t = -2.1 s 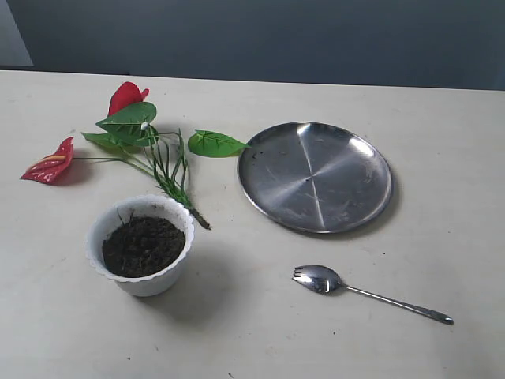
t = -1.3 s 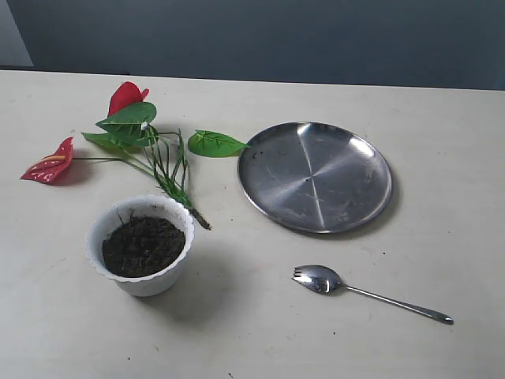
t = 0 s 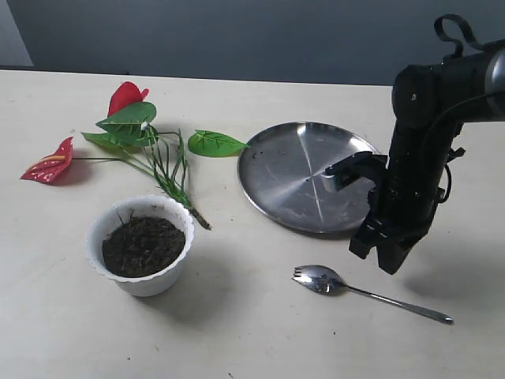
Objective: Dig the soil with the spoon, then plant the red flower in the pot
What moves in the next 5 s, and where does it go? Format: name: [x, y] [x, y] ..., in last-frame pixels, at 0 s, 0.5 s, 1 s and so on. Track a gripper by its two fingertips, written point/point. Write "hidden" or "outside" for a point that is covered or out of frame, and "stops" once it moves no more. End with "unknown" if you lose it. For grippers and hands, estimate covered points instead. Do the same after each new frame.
metal spoon: [369, 294] [369, 294] [369, 294] [369, 290] [369, 285] [369, 285] [369, 285] [338, 238] [287, 159] [221, 173] [177, 217]
robot's right gripper: [389, 267]/[389, 267] [389, 307]/[389, 307] [368, 308]/[368, 308] [341, 313]/[365, 297] [351, 324]/[369, 305] [382, 278]/[395, 251] [385, 295]/[398, 268] [386, 287]/[388, 284] [337, 280]/[338, 277] [242, 180]/[240, 175] [221, 205]/[219, 201]

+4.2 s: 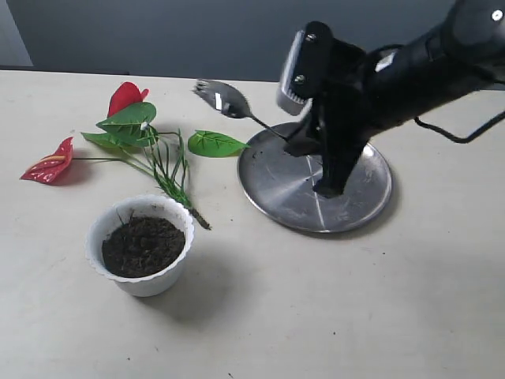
metal spoon: [267, 127] [190, 204] [175, 218] [172, 217] [176, 215] [183, 197] [151, 167] [161, 196] [168, 216] [172, 213] [169, 220]
robot's right gripper: [288, 152]/[288, 149] [227, 192]/[225, 188] [210, 203]/[208, 199] [211, 196]/[209, 192] [212, 203]/[210, 200] [229, 184]/[228, 180] [186, 130]/[183, 126] [175, 147]/[172, 144] [198, 176]/[195, 173] [210, 184]/[208, 182] [209, 188]/[206, 185]

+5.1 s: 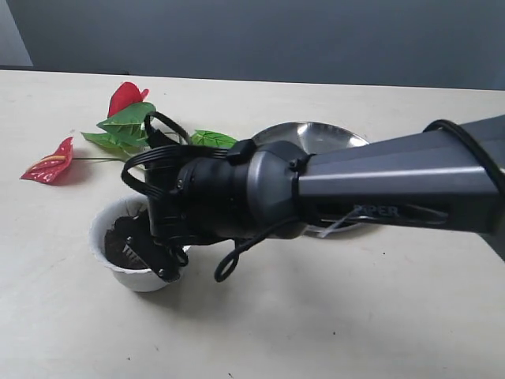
metal spoon: [169, 222] [207, 162] [313, 159] [308, 157] [310, 165] [316, 177] stops
red flower plant with green leaves: [122, 150] [122, 150] [122, 150] [122, 150] [122, 150] [122, 150] [122, 150] [122, 150] [131, 149] [125, 70] [130, 16]
robot's right gripper: [213, 186]/[211, 183] [248, 152]/[248, 148] [331, 168]/[332, 165] [319, 163]/[321, 161] [315, 174]/[333, 147] [229, 116]/[262, 109] [158, 131]/[191, 127] [145, 141]/[181, 131] [156, 165]/[181, 155] [133, 52]/[136, 52] [135, 7]/[138, 6]

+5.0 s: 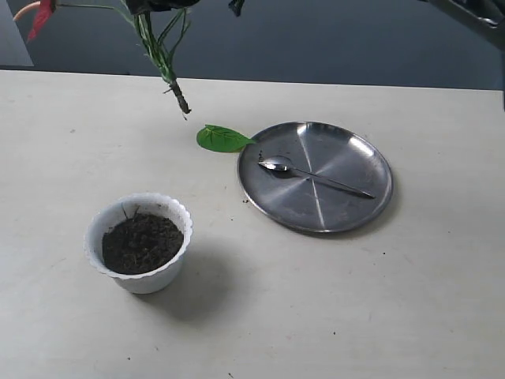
red flower plant with green leaves: [130, 16] [225, 20] [193, 57] [122, 77] [95, 96] [69, 122] [69, 123] [63, 129] [60, 136] [86, 122] [96, 122]
robot's right gripper: [135, 7]/[138, 6] [233, 2]/[236, 1] [198, 89]/[200, 89] [141, 117]/[142, 116] [120, 160]/[122, 158] [102, 197]/[104, 195] [102, 198]/[104, 196] [98, 208]/[99, 205] [108, 216]/[109, 214] [129, 219]/[130, 217] [141, 226]/[143, 224]

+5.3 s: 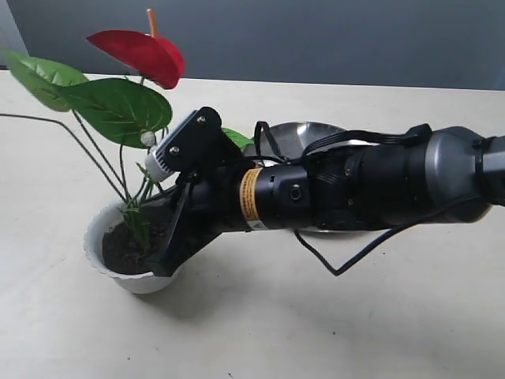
red flower plant with green leaves: [101, 122] [91, 139] [91, 148] [95, 146] [97, 151] [99, 155] [95, 175] [91, 193] [87, 185] [80, 174] [80, 174]
robot's right gripper: [154, 223]/[155, 221] [151, 251]/[153, 249] [161, 251]/[163, 249] [167, 254]/[169, 253] [166, 258]/[167, 256] [167, 255]/[168, 254] [161, 277]/[180, 253] [164, 267]/[182, 243] [161, 272]/[188, 237] [164, 298]/[190, 260] [208, 301]/[208, 300]

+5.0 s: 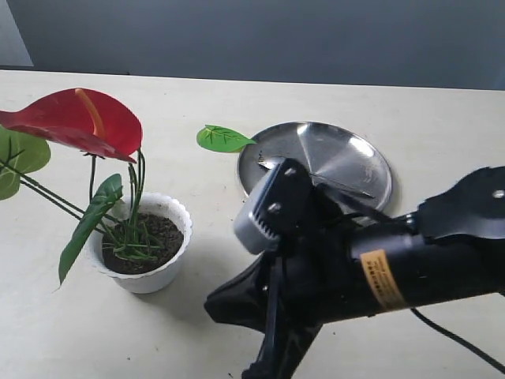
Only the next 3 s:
robot's right gripper: [208, 301]/[208, 300] [332, 85]/[333, 85] outside outside [470, 105]/outside outside outside

